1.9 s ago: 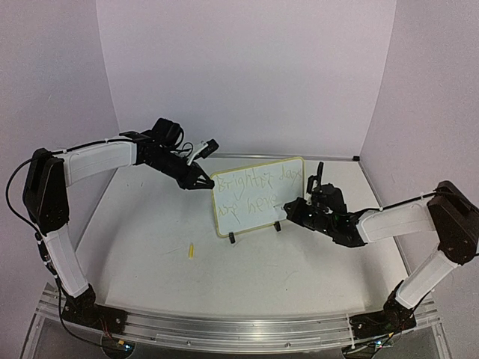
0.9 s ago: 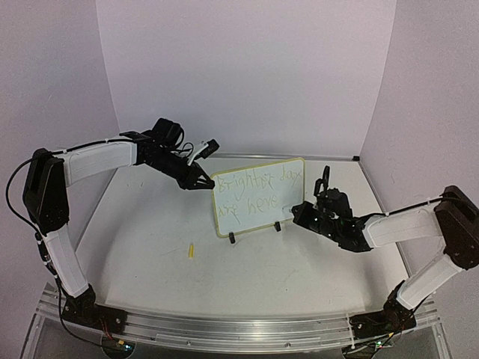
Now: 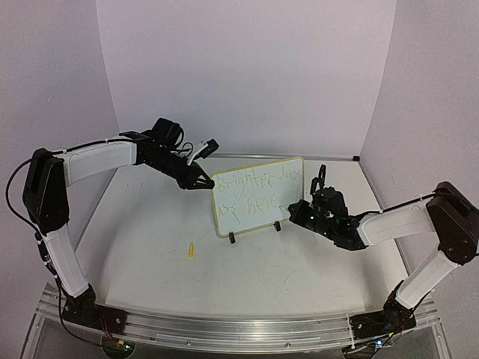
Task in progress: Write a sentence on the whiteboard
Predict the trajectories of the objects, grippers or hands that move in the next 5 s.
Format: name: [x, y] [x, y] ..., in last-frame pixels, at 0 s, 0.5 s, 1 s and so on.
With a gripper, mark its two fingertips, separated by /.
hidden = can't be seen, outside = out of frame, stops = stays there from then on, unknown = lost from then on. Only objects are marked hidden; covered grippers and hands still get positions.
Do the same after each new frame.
white marker pen: [293, 209] [301, 205] [310, 201] [304, 210] [298, 220] [296, 223] [295, 224] [295, 224] [295, 222] [303, 214] [287, 213]
yellow marker cap: [191, 251] [191, 251] [191, 251] [191, 251] [191, 251] hidden hidden hidden hidden hidden [193, 220]
left gripper: [214, 185]/[214, 182] [212, 185]/[212, 180] [209, 184]/[209, 178] [190, 183]/[191, 178] [186, 226]/[185, 220] [189, 249]/[190, 244] [192, 258]/[194, 253] [192, 258]/[194, 254] [189, 257]/[191, 253] [183, 240]/[185, 237] [190, 229]/[192, 225]
right gripper: [288, 206]/[289, 210] [297, 202]/[298, 206] [306, 198]/[307, 202] [300, 207]/[301, 211] [294, 217]/[294, 221] [291, 220]/[292, 224] [290, 221]/[291, 225] [290, 221]/[291, 225] [291, 219]/[292, 223] [300, 211]/[301, 215] [286, 208]/[287, 212]

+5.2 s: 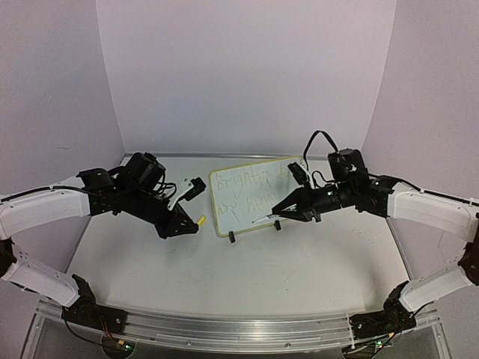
white marker pen: [272, 216] [253, 224] [244, 229] [243, 231] [239, 235] [233, 240] [230, 243] [229, 245] [231, 244] [250, 250] [257, 254]
yellow marker cap: [201, 221] [211, 236] [216, 244] [218, 246] [217, 248] [215, 252] [213, 255] [211, 258] [216, 253] [236, 260] [242, 258]
left gripper: [197, 231]/[198, 227] [206, 246]/[208, 241] [210, 253]/[213, 248] [212, 255]/[214, 251] [211, 257]/[213, 252] [208, 261]/[211, 257] [206, 265]/[209, 261] [204, 267]/[207, 263] [208, 256]/[210, 249] [191, 221]/[191, 215] [165, 205]/[165, 199]
right gripper: [272, 210]/[274, 214] [253, 218]/[256, 222] [244, 222]/[247, 226] [242, 224]/[245, 229] [237, 228]/[240, 232] [227, 235]/[230, 239] [223, 239]/[226, 244] [220, 242]/[223, 246] [226, 238]/[229, 243] [243, 240]/[256, 245] [280, 222]/[292, 229]

